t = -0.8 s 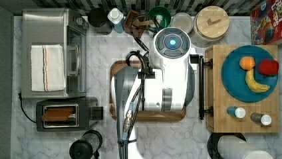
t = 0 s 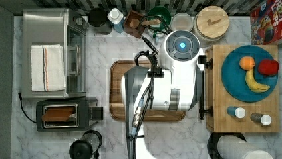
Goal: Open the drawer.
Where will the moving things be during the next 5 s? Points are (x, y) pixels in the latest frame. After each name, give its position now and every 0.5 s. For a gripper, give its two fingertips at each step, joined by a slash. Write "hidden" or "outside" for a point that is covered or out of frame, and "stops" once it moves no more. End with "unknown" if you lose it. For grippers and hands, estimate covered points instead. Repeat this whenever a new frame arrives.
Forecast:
gripper: (178, 77)/(161, 63) (187, 76)/(167, 68) (197, 75)/(176, 75) (208, 66)/(186, 69) (217, 71)/(196, 73) (215, 71)/(195, 73) (210, 73)/(191, 76) (211, 72)/(192, 74) (212, 74)/(193, 76) (211, 81)/(192, 82) (210, 83)/(192, 82)

